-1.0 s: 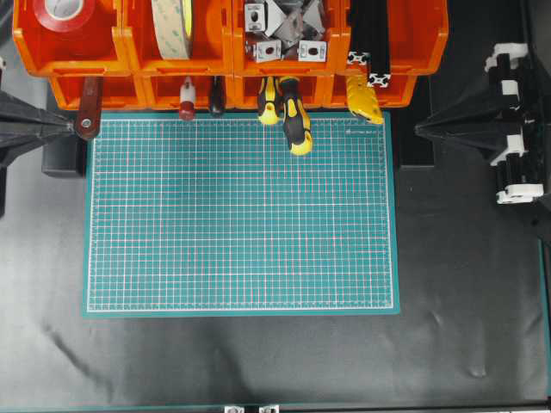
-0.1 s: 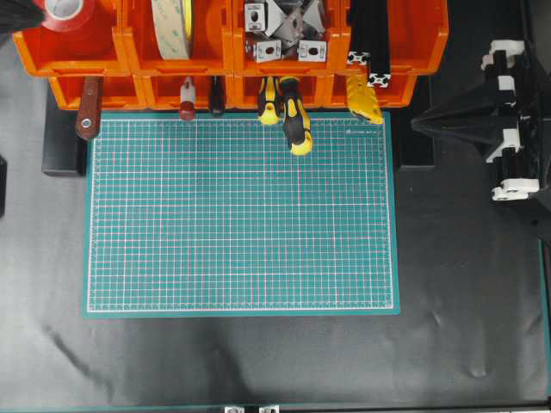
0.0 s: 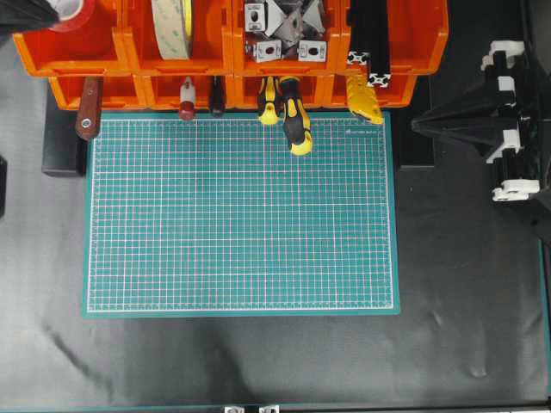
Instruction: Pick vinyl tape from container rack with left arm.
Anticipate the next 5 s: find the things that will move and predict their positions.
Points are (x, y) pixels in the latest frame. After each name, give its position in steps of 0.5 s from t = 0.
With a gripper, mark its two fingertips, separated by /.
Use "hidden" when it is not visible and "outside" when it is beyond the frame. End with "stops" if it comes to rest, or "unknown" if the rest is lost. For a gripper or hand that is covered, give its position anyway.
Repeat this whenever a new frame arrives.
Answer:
red vinyl tape roll: (64, 7) (64, 7) (64, 7) (66, 9) (68, 13) (61, 51) (178, 195) (221, 228) (230, 228) (226, 229) (223, 249)
robot's left gripper: (63, 15)/(64, 23) outside/(74, 43) outside/(76, 68) outside/(83, 61) (79, 11)/(79, 32) (55, 29)/(51, 59) (185, 235)/(176, 261) (230, 258)/(224, 276) (231, 244)/(226, 260) (236, 229)/(226, 265) (236, 215)/(221, 276)
robot's right gripper: (425, 127)/(424, 116) (424, 141)/(423, 130) stops

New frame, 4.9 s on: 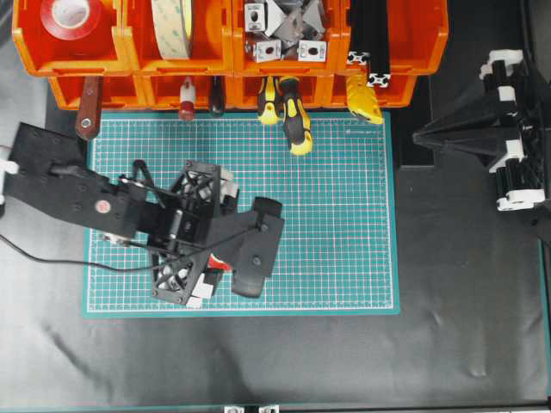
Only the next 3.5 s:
robot's left gripper: (238, 218)/(223, 277) (153, 180)/(137, 256) (10, 128)/outside outside (4, 126)/outside (3, 126)/outside (6, 108)/outside (12, 105)/outside
robot's right gripper: (427, 141)/(426, 131) (428, 141)/(427, 130) (445, 138)/(444, 127) (456, 141)/(454, 130) (458, 155)/(456, 144) (459, 157)/(456, 146) (457, 148)/(456, 136) (452, 152)/(450, 141)

